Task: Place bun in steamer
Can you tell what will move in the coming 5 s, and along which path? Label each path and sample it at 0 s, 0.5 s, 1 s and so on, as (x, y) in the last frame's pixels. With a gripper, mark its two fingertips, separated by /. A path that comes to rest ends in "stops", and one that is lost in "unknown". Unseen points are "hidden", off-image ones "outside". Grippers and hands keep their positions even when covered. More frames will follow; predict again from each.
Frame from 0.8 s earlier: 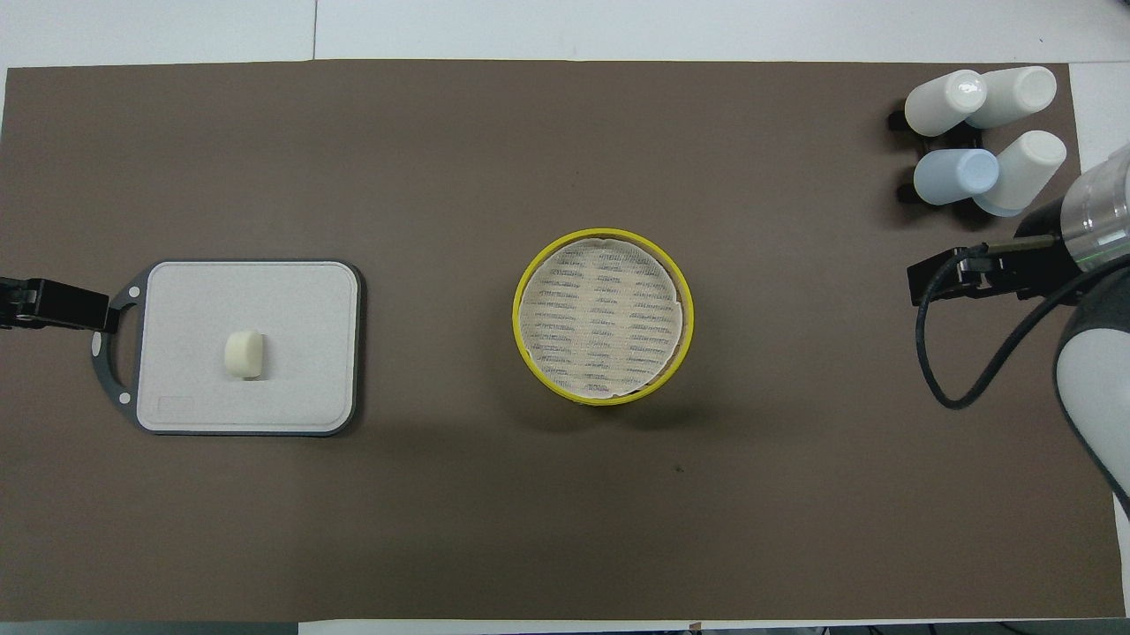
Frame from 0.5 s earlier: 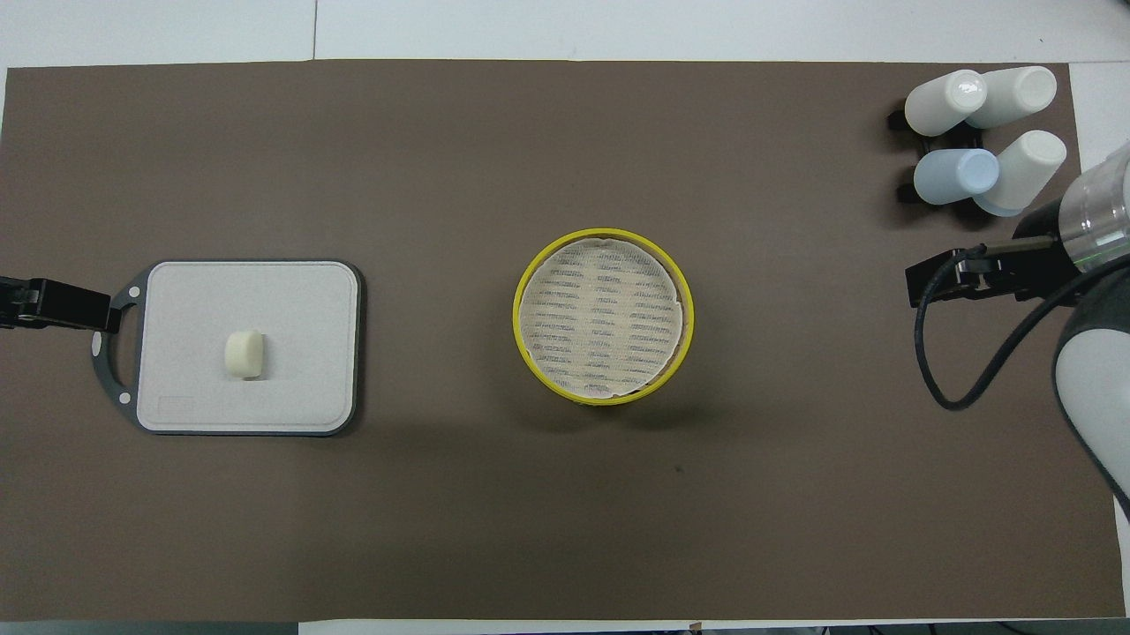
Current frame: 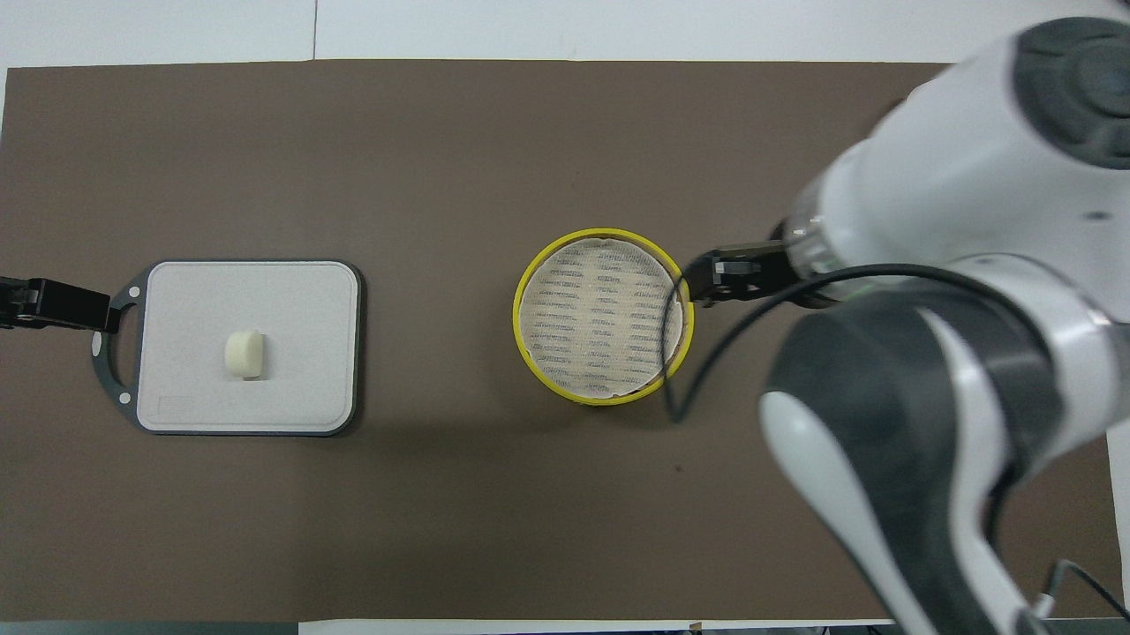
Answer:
small white bun: (245, 355) (245, 355) (245, 355) (245, 355) (249, 353) (294, 313) hidden hidden hidden (590, 333) (590, 333)
yellow-rimmed woven steamer lid: (602, 316) (602, 316) (602, 316) (604, 316) (682, 317) (879, 284) (1004, 259) (1002, 262) (1001, 265) (1001, 263) hidden
robot's left gripper: (108, 320)/(9, 317) (123, 323)/(28, 320) (246, 362)/(177, 360) (280, 363)/(218, 360) (275, 361)/(233, 359) (276, 335)/(247, 336) (481, 278)/(451, 288) (602, 345)/(573, 351) (612, 336)/(570, 346) (546, 294)/(480, 317) (269, 292)/(185, 316)
robot's right gripper: (808, 290)/(717, 295) (557, 308)/(484, 314) (548, 328)/(479, 337) (536, 339)/(508, 343) (554, 333)/(547, 334) (791, 309)/(783, 310) (857, 299)/(849, 301) (858, 302)/(850, 305) (862, 302)/(854, 305) (861, 304)/(853, 307) (641, 320)/(633, 322)

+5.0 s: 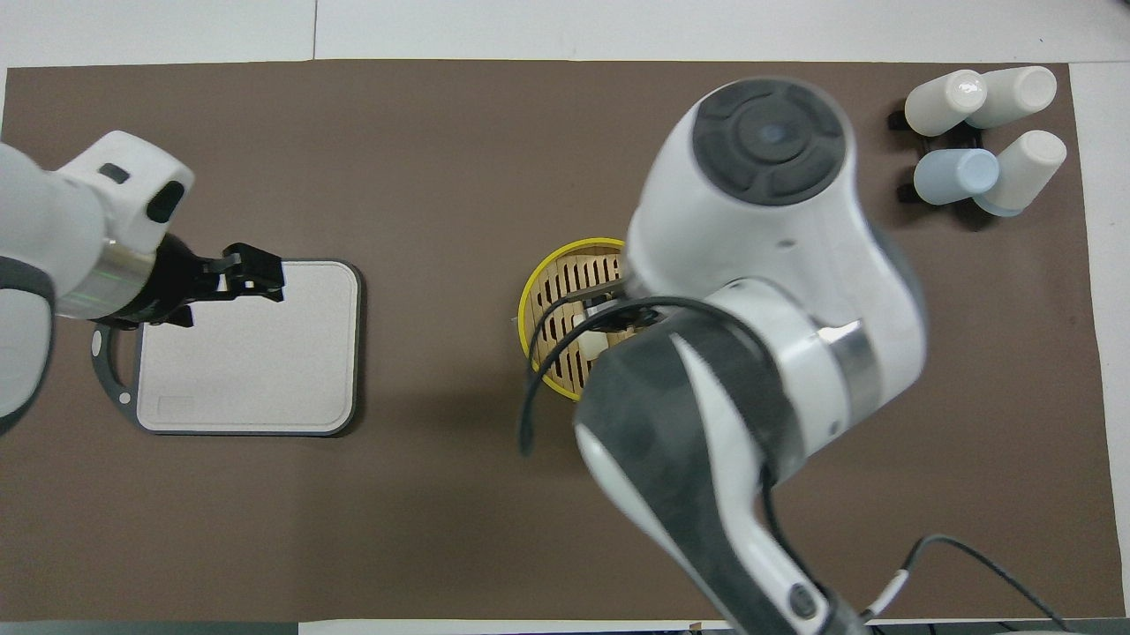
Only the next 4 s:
robot's left gripper: (272, 291)/(189, 315) (139, 322)/(42, 335) (133, 320)/(34, 332) (143, 316)/(46, 326) (146, 309)/(49, 319) stops
robot's right gripper: (646, 319)/(638, 321) (515, 326)/(508, 327) (526, 336)/(520, 337) (522, 332)/(516, 333) (528, 328)/(494, 335) (694, 284)/(611, 288) (984, 305)/(882, 312) (1009, 283)/(912, 295) (1015, 284)/(919, 294)

